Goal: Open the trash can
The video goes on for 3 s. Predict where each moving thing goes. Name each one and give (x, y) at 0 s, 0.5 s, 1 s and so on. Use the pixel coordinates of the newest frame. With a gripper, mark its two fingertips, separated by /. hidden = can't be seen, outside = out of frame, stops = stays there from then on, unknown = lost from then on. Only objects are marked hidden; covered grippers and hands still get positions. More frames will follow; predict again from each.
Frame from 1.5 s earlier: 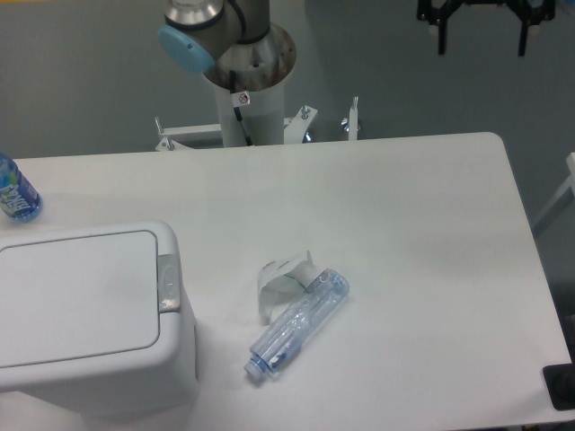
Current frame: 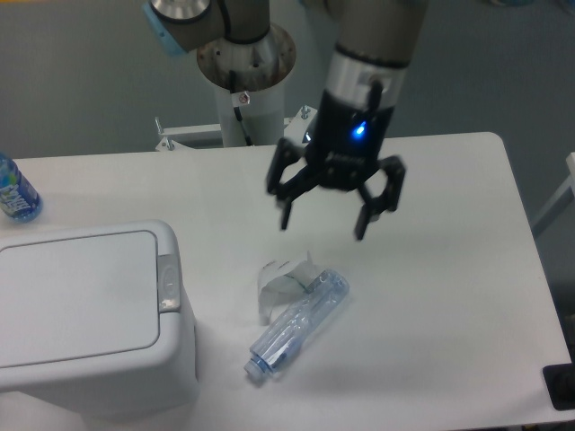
white trash can lid: (75, 298) (75, 298) (75, 298) (75, 298) (62, 293) (14, 276) (7, 288)
gripper: (357, 232)/(287, 222) (292, 287)/(222, 276) (258, 304)/(188, 289) (244, 309)/(175, 293) (244, 313)/(176, 297) (245, 315)/(176, 299) (332, 276)/(253, 269)

